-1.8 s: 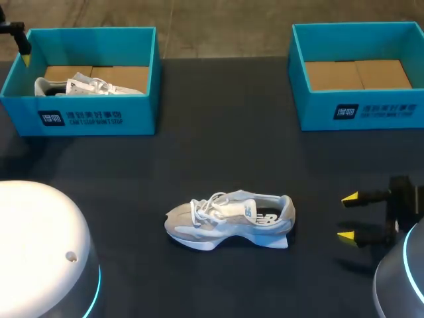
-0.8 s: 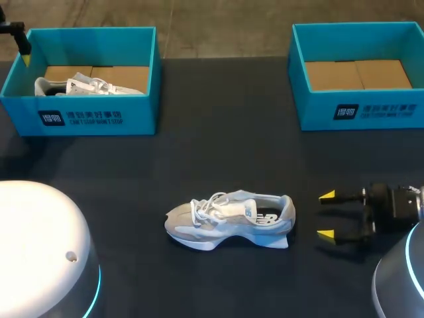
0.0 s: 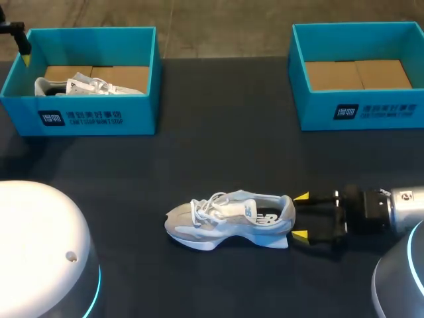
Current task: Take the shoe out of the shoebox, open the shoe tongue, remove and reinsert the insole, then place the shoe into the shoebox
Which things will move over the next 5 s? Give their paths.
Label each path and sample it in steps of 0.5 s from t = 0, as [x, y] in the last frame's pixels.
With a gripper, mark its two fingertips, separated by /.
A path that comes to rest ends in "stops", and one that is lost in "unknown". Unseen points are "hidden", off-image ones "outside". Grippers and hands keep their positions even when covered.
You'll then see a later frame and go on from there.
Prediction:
robot's left gripper: [25, 64]/outside [25, 64]/outside [25, 64]/outside [25, 64]/outside [25, 64]/outside [25, 64]/outside [26, 64]/outside [51, 74]/[13, 83] [66, 82]/[36, 99] [70, 94]/[55, 114] [67, 115]/[71, 134]
robot's right gripper: [292, 234]/[295, 205] [284, 236]/[286, 207] [279, 237]/[280, 207] [274, 237]/[274, 207] [269, 237]/[269, 208] [267, 234]/[267, 208] stops

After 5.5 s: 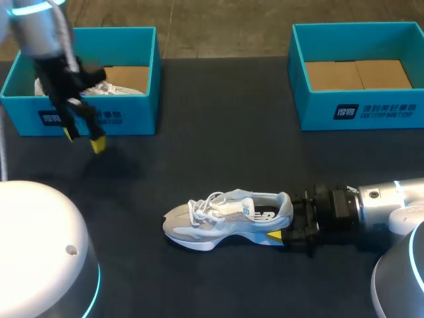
robot's left gripper: [76, 138]/[97, 148] [94, 170]/[130, 176] [108, 174]/[146, 180] [142, 182]/[180, 187] [166, 181]/[205, 185] [175, 183]/[213, 187] [195, 188]/[234, 191] [212, 197]/[250, 202] [224, 201]/[260, 206] [223, 206]/[251, 212] [220, 208]/[242, 213]

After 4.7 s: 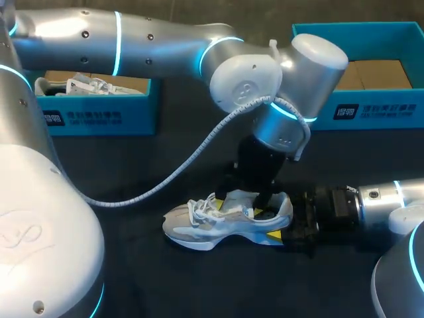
robot's left gripper: [219, 208]/[247, 214] [219, 208]/[241, 212] [217, 207]/[233, 209] [221, 207]/[226, 207] [208, 203]/[210, 203] [191, 197]/[193, 197] [173, 201]/[175, 201] [170, 207]/[171, 207] [157, 207]/[174, 203] [163, 184]/[185, 189] [189, 176]/[190, 177]

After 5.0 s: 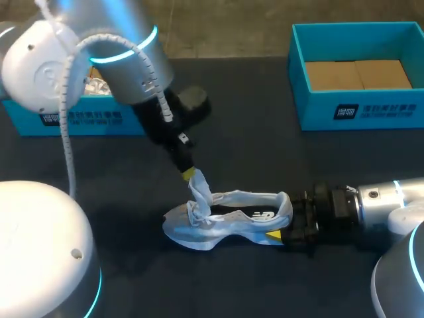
robot's left gripper: [189, 176]/[190, 177] [198, 178]/[198, 179] [219, 181]/[219, 181] [232, 193]/[232, 193] [238, 206]/[238, 206] [243, 222]/[243, 223] [237, 230]/[237, 231] [237, 225]/[238, 234] [237, 222]/[238, 230] [237, 217]/[237, 219] [235, 218]/[235, 219]

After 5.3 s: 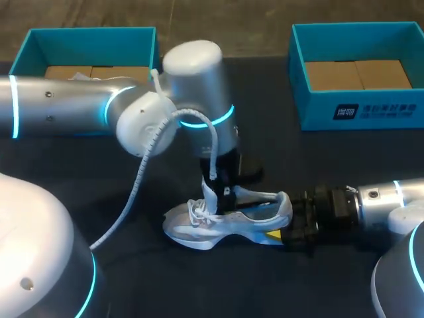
robot's left gripper: [232, 214]/[232, 216] [229, 212]/[229, 213] [237, 205]/[237, 209] [246, 200]/[245, 212] [251, 206]/[253, 224] [256, 204]/[260, 221] [259, 204]/[263, 218] [260, 205]/[263, 218] [262, 205]/[265, 214] [266, 207]/[267, 209] [270, 197]/[271, 198]

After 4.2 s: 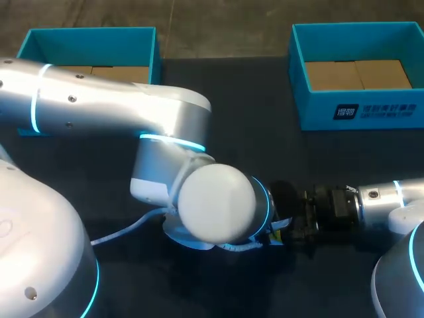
blue and black insole: [237, 219] [237, 218] [237, 218] [237, 218] [238, 218] [238, 218] [240, 217] [251, 203] [264, 185] [274, 169] [269, 164]
robot's left gripper: [264, 210]/[265, 211] [269, 204]/[269, 206] [270, 194]/[272, 199] [264, 198]/[268, 208] [263, 198]/[266, 209] [264, 199]/[267, 206] [271, 204]/[272, 206] [281, 192]/[282, 194] [291, 173]/[292, 175] [301, 152]/[302, 154] [288, 146]/[289, 148]

